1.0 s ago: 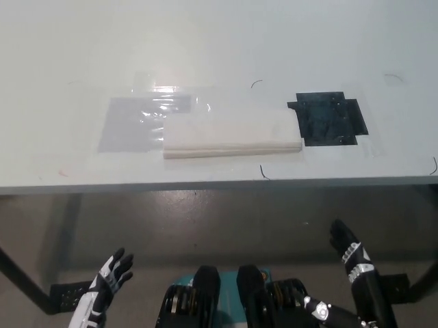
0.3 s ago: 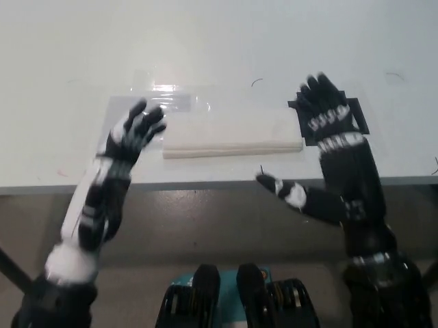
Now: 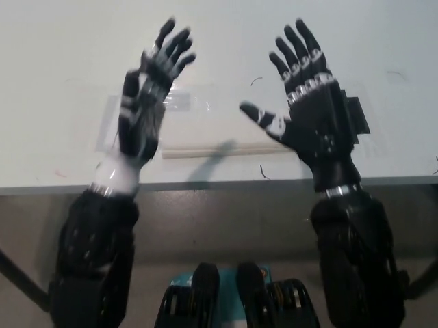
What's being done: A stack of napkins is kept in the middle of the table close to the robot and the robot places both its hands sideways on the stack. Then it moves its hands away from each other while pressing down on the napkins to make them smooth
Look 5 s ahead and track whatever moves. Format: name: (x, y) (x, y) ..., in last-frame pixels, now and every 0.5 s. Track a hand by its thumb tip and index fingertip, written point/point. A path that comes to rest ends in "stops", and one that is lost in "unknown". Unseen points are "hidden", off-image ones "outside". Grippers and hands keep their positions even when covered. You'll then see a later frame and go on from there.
stack of white napkins: (232, 133) (232, 133) (232, 133) (232, 133) (232, 133) (232, 133) (232, 133) (232, 133) (234, 133) (222, 130) (185, 128)
left robot hand: (131, 72)/(172, 20) (131, 0)/(171, 0) (172, 0)/(207, 0) (172, 9)/(203, 16) (183, 8)/(211, 18) (195, 28)/(217, 43) (194, 43)/(214, 58) (191, 59)/(209, 74) (192, 63)/(209, 77) (160, 61)/(179, 74) (108, 61)/(131, 71)
right robot hand: (242, 105)/(299, 21) (268, 33)/(305, 3) (224, 27)/(246, 17) (228, 33)/(249, 29) (245, 40)/(270, 34) (241, 54)/(267, 50) (229, 64)/(254, 61) (222, 88)/(248, 84) (231, 90)/(257, 84) (293, 83)/(319, 81) (312, 81)/(338, 80)

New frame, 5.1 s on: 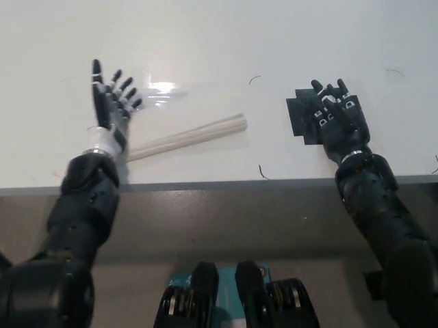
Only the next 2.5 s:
left robot hand: (96, 61)/(120, 71) (68, 37)/(94, 36) (57, 105)/(84, 90) (47, 204)/(77, 172) (69, 304)/(104, 247) (92, 327)/(125, 268)
right robot hand: (313, 81)/(339, 80) (332, 81)/(360, 74) (364, 130)/(400, 106) (377, 200)/(425, 153) (330, 274)/(387, 196) (298, 305)/(341, 232)

